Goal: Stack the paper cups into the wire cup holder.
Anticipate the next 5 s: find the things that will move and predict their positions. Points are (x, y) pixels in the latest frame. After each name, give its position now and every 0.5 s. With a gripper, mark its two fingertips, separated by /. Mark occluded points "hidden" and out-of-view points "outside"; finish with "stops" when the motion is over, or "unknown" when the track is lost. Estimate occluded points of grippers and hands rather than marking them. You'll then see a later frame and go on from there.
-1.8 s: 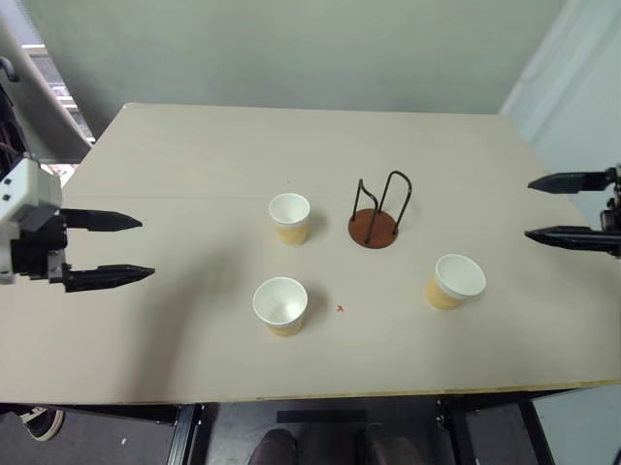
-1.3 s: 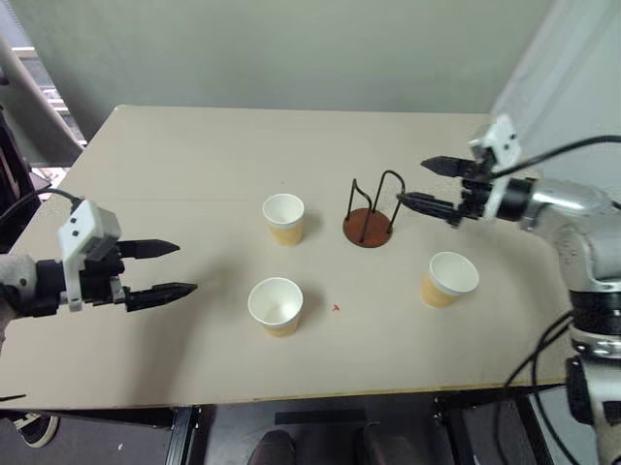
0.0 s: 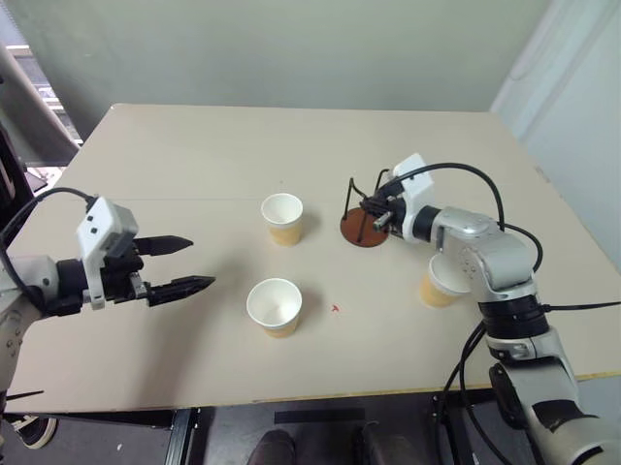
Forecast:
wire cup holder with wooden base: (371, 213) (351, 275) (341, 296) (340, 300) stops
tan and white paper cup: (453, 282) hidden hidden hidden (453, 282) (453, 282) (453, 282) (450, 281) (387, 262) (354, 255) (346, 288)
left gripper: (194, 243)/(215, 279) (198, 241)/(218, 278) (197, 240)/(218, 277) (197, 241)/(217, 277) (196, 238)/(216, 276) (206, 237)/(224, 275) (209, 237)/(226, 275) (207, 241)/(224, 278) (207, 241)/(225, 278) (208, 244)/(226, 281) (210, 246)/(227, 283)
right gripper: (366, 200)/(360, 204) (364, 263)/(360, 274) (358, 290)/(355, 302) (351, 291)/(356, 315) (375, 245)/(382, 296) (451, 255)/(448, 303) (441, 269)/(441, 314) (448, 282)/(444, 299) (400, 263)/(391, 278) (371, 255)/(361, 273) (366, 259)/(369, 290)

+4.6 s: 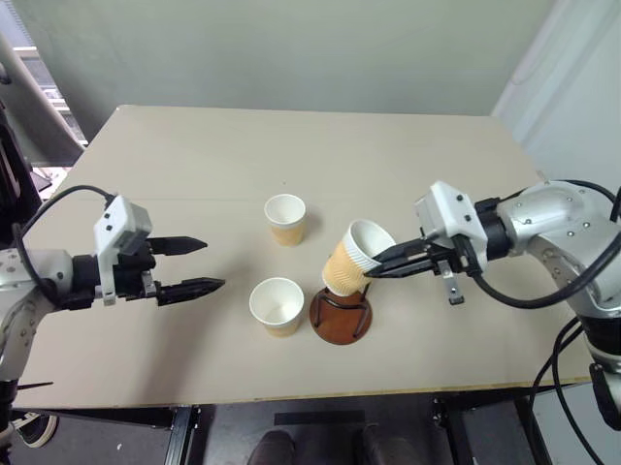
wire cup holder with wooden base: (341, 301) (341, 301) (351, 300) stops
tan and white paper cup: (357, 258) (343, 295) (349, 294) (349, 294) (349, 294) (349, 294) (352, 294) (355, 294) (353, 294) (351, 294) (357, 294)
tan and white paper cup: (278, 306) (278, 306) (286, 304) (285, 306) (283, 307) (290, 253) (334, 254) (345, 266) (351, 279) (353, 285) (359, 284)
tan and white paper cup: (287, 219) (287, 219) (296, 218) (296, 218) (296, 218) hidden (296, 218) (302, 218) hidden (304, 218) (308, 218)
left gripper: (208, 245)/(226, 282) (211, 246)/(227, 283) (270, 246)/(274, 294) (281, 262)/(284, 293) (292, 278)/(294, 292) (306, 225)/(310, 234) (352, 225)/(355, 234) (363, 240)/(364, 249) (369, 244)/(361, 268) (327, 193)/(321, 227) (311, 205)/(307, 233)
right gripper: (373, 259)/(363, 275) (364, 260)/(371, 294) (440, 212)/(449, 271) (447, 216)/(456, 276) (455, 219)/(462, 282) (460, 217)/(466, 280) (461, 218)/(464, 280) (464, 222)/(465, 284) (478, 220)/(479, 284) (483, 216)/(485, 282) (499, 200)/(498, 265)

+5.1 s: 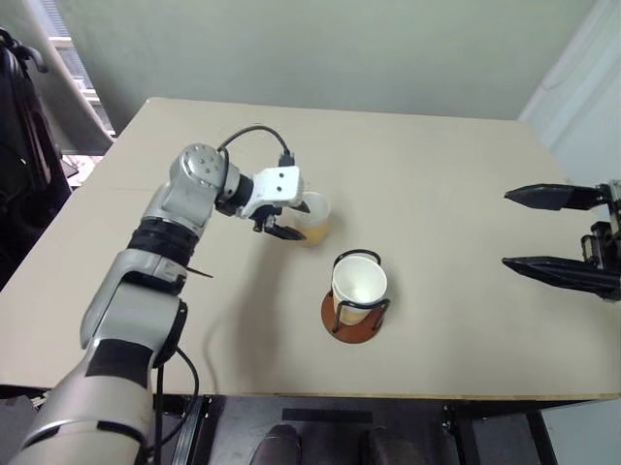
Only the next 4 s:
tan and white paper cup: (310, 218) (307, 210) (360, 213) (362, 232) (356, 251) (356, 262) (356, 264) (364, 276) (364, 276)
left gripper: (310, 212)/(307, 238) (311, 219)/(313, 225) (346, 216)/(355, 239) (349, 237)/(355, 258) (347, 257)/(351, 275) (359, 258)/(345, 290) (371, 250)/(341, 300) (376, 236)/(347, 286) (295, 152)/(309, 198)
right gripper: (504, 196)/(502, 261) (506, 197)/(501, 262) (513, 191)/(507, 257) (511, 195)/(505, 260) (511, 195)/(503, 258) (509, 194)/(500, 257) (505, 194)/(497, 256) (504, 195)/(494, 256) (499, 194)/(489, 250)

